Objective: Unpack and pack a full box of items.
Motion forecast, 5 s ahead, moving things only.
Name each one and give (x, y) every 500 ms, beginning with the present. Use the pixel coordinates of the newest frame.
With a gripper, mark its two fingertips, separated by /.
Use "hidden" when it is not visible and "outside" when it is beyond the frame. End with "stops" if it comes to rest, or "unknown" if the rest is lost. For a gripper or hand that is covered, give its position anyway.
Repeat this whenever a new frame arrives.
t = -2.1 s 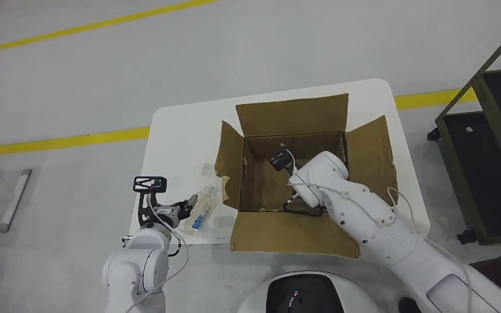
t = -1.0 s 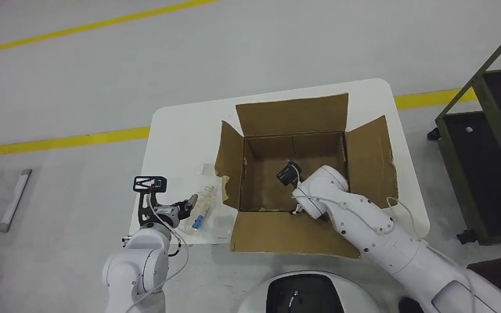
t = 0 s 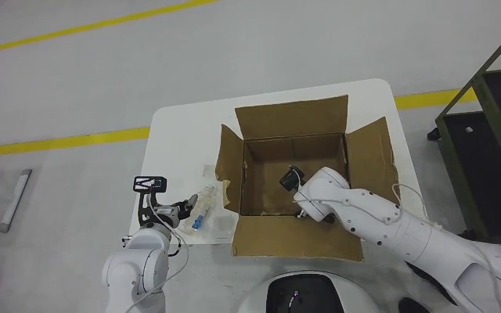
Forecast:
robot's right gripper: (307, 216)/(337, 187) (319, 217)/(338, 197) (324, 201)/(327, 198) (317, 189)/(317, 189) (301, 207)/(329, 181) (299, 210)/(333, 178) (303, 216)/(336, 185) (314, 213)/(335, 194) (315, 218)/(342, 193) (320, 215)/(337, 200) (323, 214)/(335, 204)

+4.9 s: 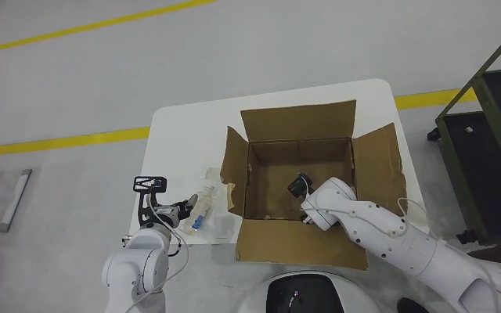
open cardboard box: (304, 182) (304, 182) (304, 182) (305, 183) (305, 185) (310, 191) stops
robot's right gripper: (321, 216)/(336, 203) (324, 209)/(333, 203) (322, 204)/(323, 204) (313, 218)/(336, 198) (310, 220)/(337, 194) (313, 225)/(350, 196) (314, 228)/(349, 198) (309, 228)/(341, 201) (312, 215)/(353, 200) (331, 205)/(331, 205) (324, 210)/(324, 210)

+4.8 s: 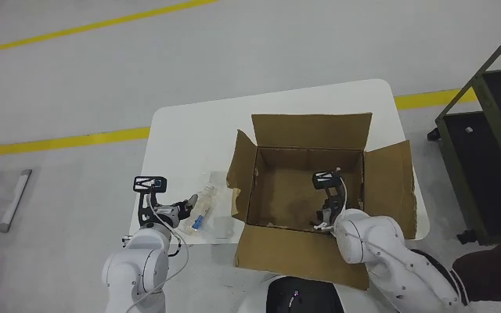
round metal flange: hidden hidden (327, 219) (319, 218) (315, 219) stops
robot's right gripper: (325, 208)/(325, 208) (327, 217)/(327, 217) (314, 217)/(358, 214) (307, 217)/(355, 213) (303, 220)/(348, 219) (298, 221)/(342, 221) (298, 224)/(343, 223) (298, 225)/(343, 225) (295, 218)/(339, 220) (300, 225)/(346, 227) (302, 224)/(345, 226)

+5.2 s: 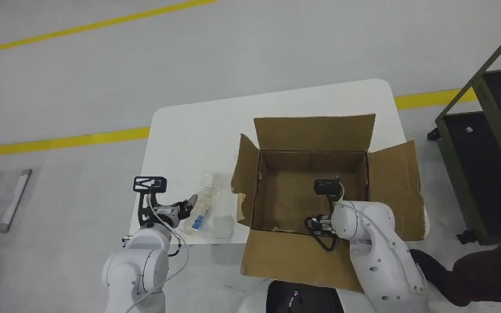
round metal flange: (315, 222) (321, 220) (332, 204) (338, 199) (340, 193) (341, 182) (342, 170) (347, 162) (354, 156) (367, 154) (380, 153)
robot's right gripper: (304, 225)/(344, 227) (323, 223)/(327, 223) (328, 205)/(332, 205) (335, 197)/(339, 197) (337, 200)/(342, 201) (337, 174)/(341, 174) (341, 169)/(345, 168) (347, 158)/(352, 157) (356, 155)/(359, 155) (365, 151)/(367, 151) (371, 148)/(372, 149)

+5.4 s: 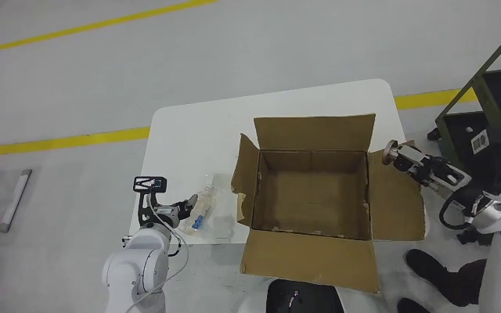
open cardboard box: (316, 196) (316, 196) (316, 196) (316, 196) (316, 196) (316, 196) (316, 196) (316, 196) (315, 194) (312, 191) (309, 187)
round metal flange: (391, 153) (419, 166) (435, 175) (429, 180) (420, 185) hidden hidden hidden hidden hidden hidden
robot's right gripper: (397, 150)/(396, 152) (448, 153)/(449, 156) (443, 174)/(446, 175) (441, 174)/(444, 176) (414, 189)/(418, 191) (408, 196)/(412, 197) (402, 197)/(407, 198) (389, 191)/(426, 199) (424, 170)/(448, 194) (424, 174)/(427, 198) (391, 175)/(393, 179)

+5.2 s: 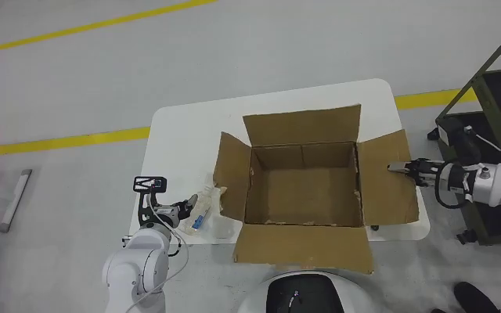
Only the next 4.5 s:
open cardboard box: (308, 186) (305, 170) (304, 165) stops
robot's left gripper: (151, 197)/(199, 197) (151, 197)/(199, 197) (151, 197)/(199, 197) (151, 197)/(199, 197) (151, 197)/(199, 197) (172, 204)/(214, 220) (174, 206)/(214, 224) (183, 205)/(220, 215) (182, 206)/(216, 215) (190, 209)/(208, 214)
robot's right gripper: (387, 167)/(387, 168) (379, 144)/(379, 145) (385, 125)/(398, 141) (417, 114)/(461, 120) (412, 124)/(416, 123) (418, 124)/(419, 123) (406, 135)/(407, 135) (394, 141)/(395, 140) (398, 138)/(398, 138) (402, 137)/(403, 136)

